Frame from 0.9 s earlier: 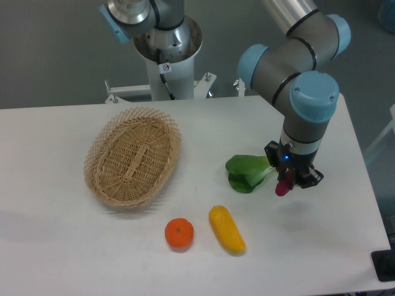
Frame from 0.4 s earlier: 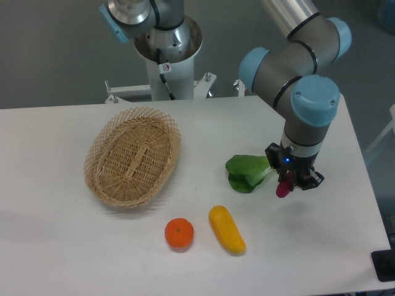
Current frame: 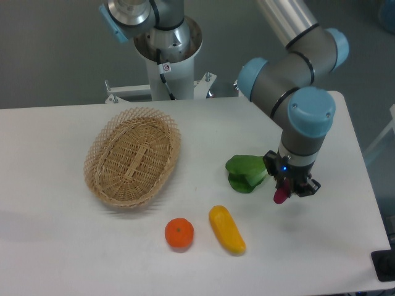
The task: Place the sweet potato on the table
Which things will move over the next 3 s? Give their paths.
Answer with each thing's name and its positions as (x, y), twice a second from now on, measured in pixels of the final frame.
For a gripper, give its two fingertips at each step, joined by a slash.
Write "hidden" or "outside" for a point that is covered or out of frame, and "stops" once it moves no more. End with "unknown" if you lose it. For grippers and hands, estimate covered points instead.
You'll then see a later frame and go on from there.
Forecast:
purple sweet potato: (283, 191) (275, 207) (263, 214) stops
gripper: (289, 193)/(280, 186) (282, 210)/(273, 203) (269, 217)/(258, 208) (272, 222)/(252, 206) (283, 225)/(255, 203) (298, 216)/(268, 192) (309, 196)/(281, 170)

